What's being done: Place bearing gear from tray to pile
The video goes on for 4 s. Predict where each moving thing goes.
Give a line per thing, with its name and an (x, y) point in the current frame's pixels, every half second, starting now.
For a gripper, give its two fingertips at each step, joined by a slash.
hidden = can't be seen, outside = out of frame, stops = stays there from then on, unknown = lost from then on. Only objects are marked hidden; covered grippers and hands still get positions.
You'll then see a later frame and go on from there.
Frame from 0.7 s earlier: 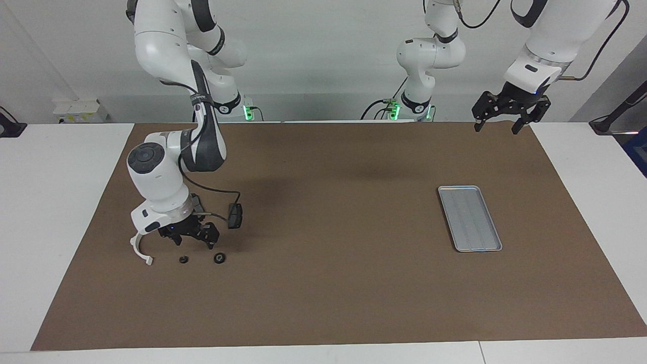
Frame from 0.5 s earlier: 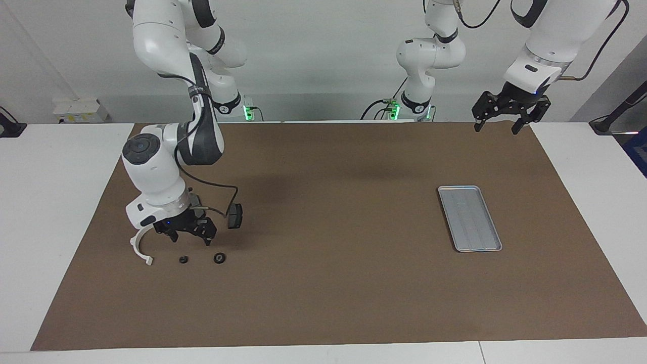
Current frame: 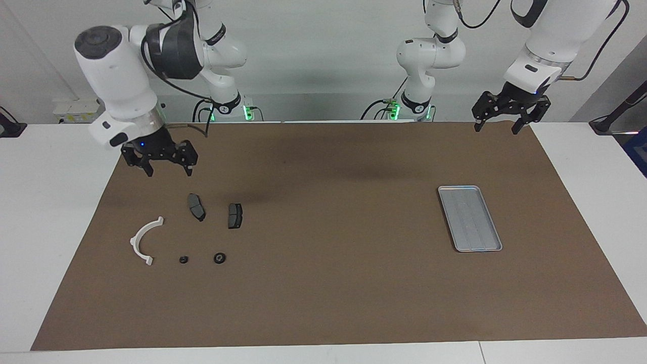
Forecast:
robot's right gripper: (152, 174)/(188, 174) (159, 129)/(195, 127) (156, 134)/(192, 132) (148, 145)/(185, 143) stops

